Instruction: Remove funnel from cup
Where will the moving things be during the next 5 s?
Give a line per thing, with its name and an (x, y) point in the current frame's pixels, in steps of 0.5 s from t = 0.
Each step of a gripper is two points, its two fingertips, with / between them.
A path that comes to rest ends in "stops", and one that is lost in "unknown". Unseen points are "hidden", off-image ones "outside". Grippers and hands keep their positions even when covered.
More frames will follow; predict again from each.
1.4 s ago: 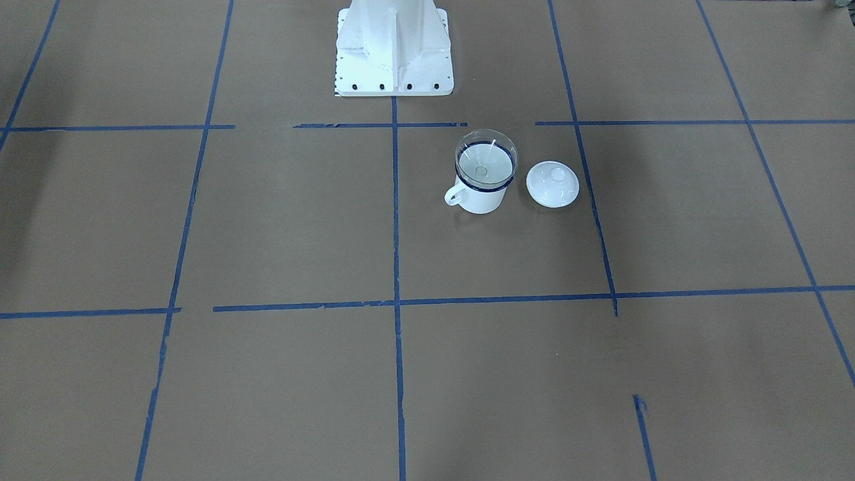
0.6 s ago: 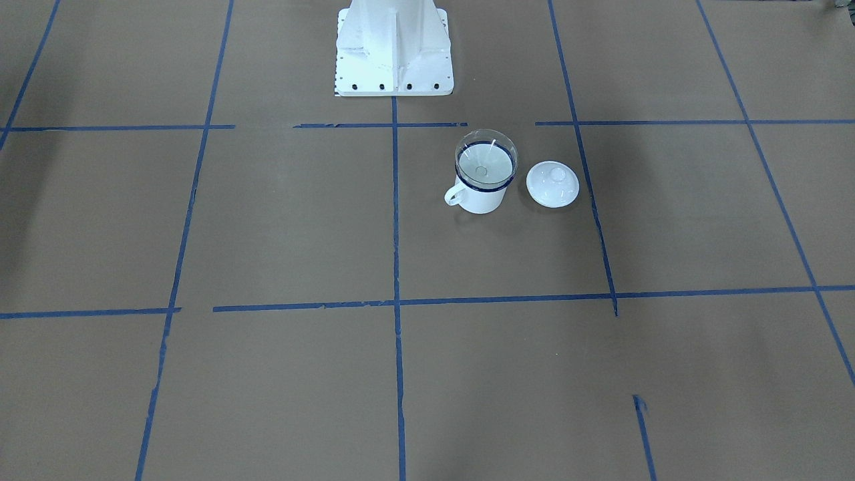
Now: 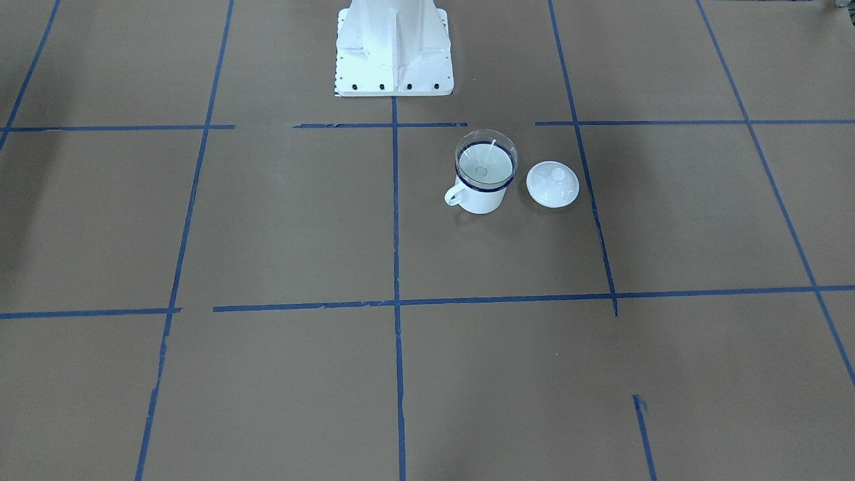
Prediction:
clear plastic funnel: (486, 160) (486, 160) (486, 160) (486, 160) (486, 160) (486, 160) (488, 160) (491, 157) (497, 147) (523, 181) (562, 244)
robot's left gripper: outside (832, 206)/(785, 209) (657, 201)/(613, 210) (546, 170)/(497, 182) (494, 149)/(451, 159) (488, 161)/(449, 169) (471, 169)/(455, 172) (461, 165)/(459, 165) (460, 145)/(458, 146) (490, 167)/(488, 168) (532, 239)/(530, 240)

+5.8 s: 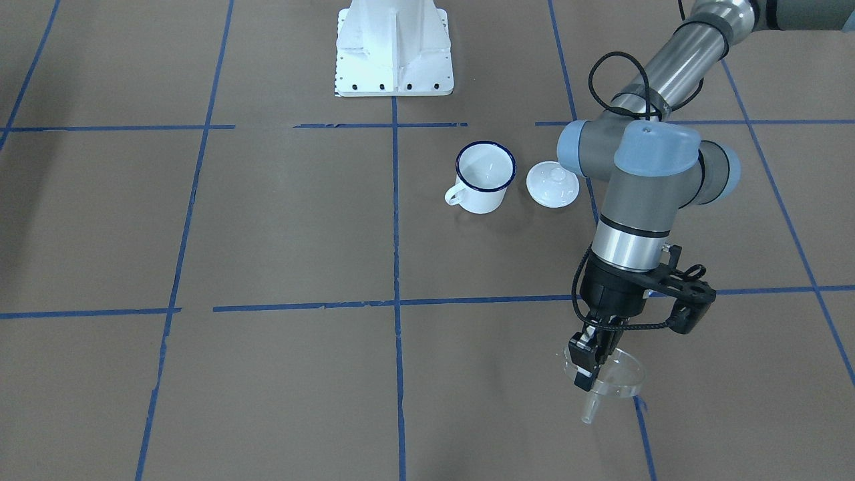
clear plastic funnel: (604, 377) (591, 381) (577, 385) (569, 387) (562, 388) stops
robot's left gripper: (585, 385)/(584, 386) (576, 399)/(575, 400) (559, 395)/(557, 396) (560, 387)/(545, 398) (562, 352)/(523, 372) (576, 267)/(529, 284) (599, 200)/(553, 213) (581, 170)/(538, 179) (578, 162)/(540, 169) (568, 175)/(532, 184) (568, 173)/(536, 182)

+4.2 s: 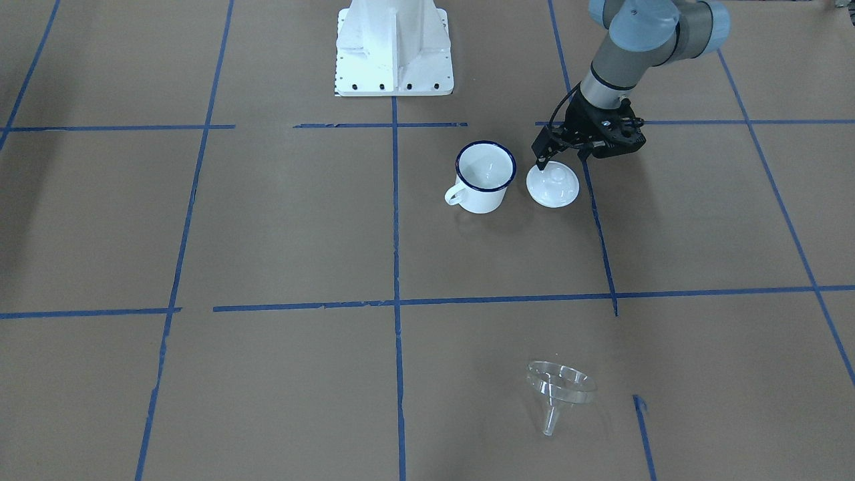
white round lid: (552, 184) (551, 185) (549, 186) (550, 183) (550, 178) (531, 173) (513, 168) (504, 168) (496, 167) (490, 167) (489, 166)
robot's left gripper: (574, 167)/(536, 175) (569, 174)/(534, 184) (566, 174)/(538, 182) (559, 176)/(544, 180) (564, 157)/(549, 161) (535, 153)/(519, 159) (519, 155)/(502, 160) (504, 158)/(488, 164) (501, 156)/(485, 162) stops

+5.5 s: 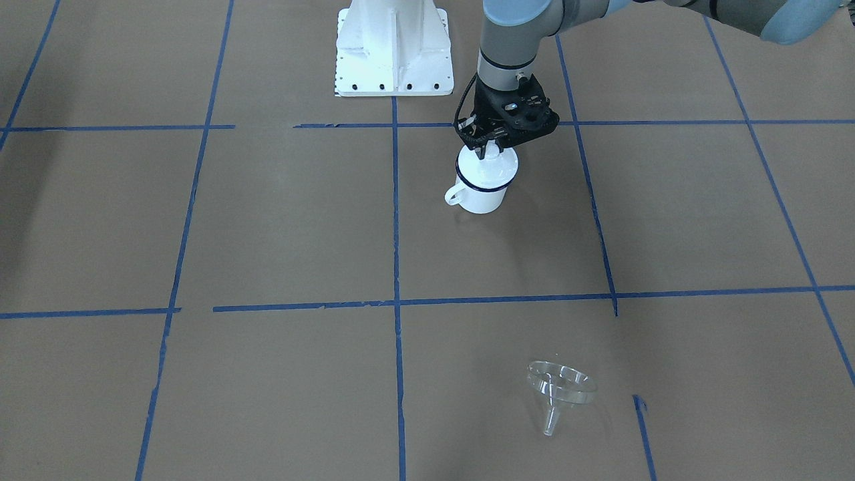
robot's left gripper: (497, 152)/(481, 158) (498, 152)/(481, 159) (511, 144)/(469, 159) (532, 148)/(485, 161) (627, 174)/(571, 179) (802, 196)/(737, 197) outside outside outside outside outside

